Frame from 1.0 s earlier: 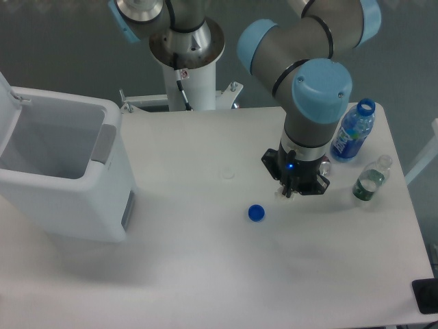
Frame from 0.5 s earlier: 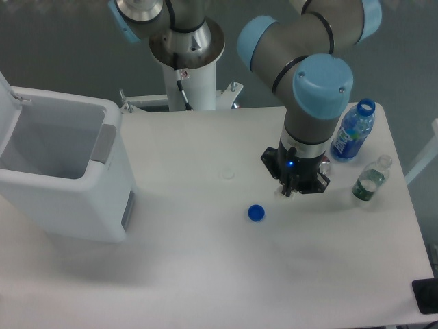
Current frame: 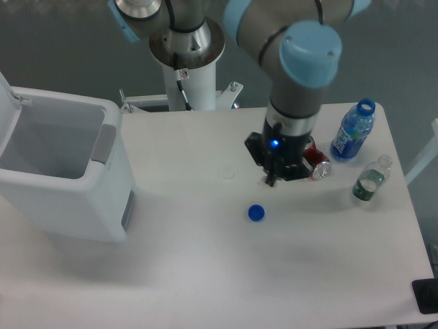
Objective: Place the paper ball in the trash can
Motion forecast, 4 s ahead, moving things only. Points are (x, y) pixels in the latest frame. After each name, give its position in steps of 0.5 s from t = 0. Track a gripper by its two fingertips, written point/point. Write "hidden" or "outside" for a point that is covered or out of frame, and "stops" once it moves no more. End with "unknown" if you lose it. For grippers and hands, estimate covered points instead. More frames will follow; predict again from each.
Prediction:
white crumpled paper ball: (268, 182) (206, 162) (136, 146) (66, 130) hidden hidden hidden hidden hidden
gripper: (272, 183)/(272, 183) (209, 159)/(209, 159) (129, 136)/(129, 136) (72, 126)/(72, 126) (71, 141)/(44, 111) (59, 140)/(25, 105) (161, 169)/(121, 144) (257, 170)/(216, 152) (304, 185)/(269, 162)

